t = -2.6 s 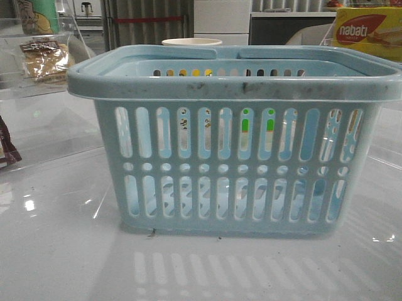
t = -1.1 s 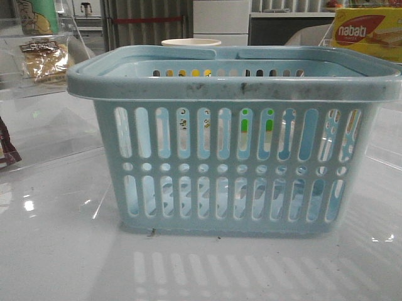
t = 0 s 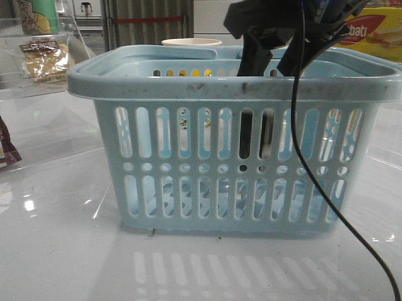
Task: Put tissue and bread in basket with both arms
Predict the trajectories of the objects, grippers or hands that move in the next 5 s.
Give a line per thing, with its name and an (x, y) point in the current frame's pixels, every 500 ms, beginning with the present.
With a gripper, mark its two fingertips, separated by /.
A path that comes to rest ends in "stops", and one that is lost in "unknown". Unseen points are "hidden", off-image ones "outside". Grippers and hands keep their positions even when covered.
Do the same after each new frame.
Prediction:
bagged bread: (46, 61) (46, 61) (46, 61) (46, 61) (47, 61) (48, 61) (51, 62) (51, 52) hidden (217, 9) (217, 31)
black tissue pack: (256, 139) (282, 172) (303, 199) stops
left gripper: outside outside outside outside outside outside (56, 67)/(24, 69) (45, 55)/(21, 54) outside outside outside

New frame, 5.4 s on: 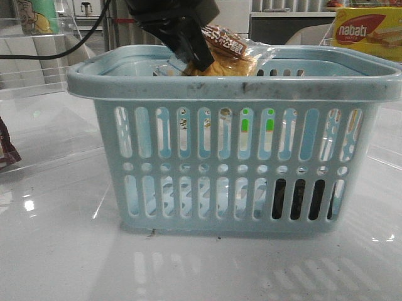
bagged bread: (219, 66) (205, 113) (193, 150) stops
left gripper: (207, 68)/(188, 64) (210, 71)/(186, 63) (213, 73)/(184, 63) outside outside outside outside outside outside outside outside

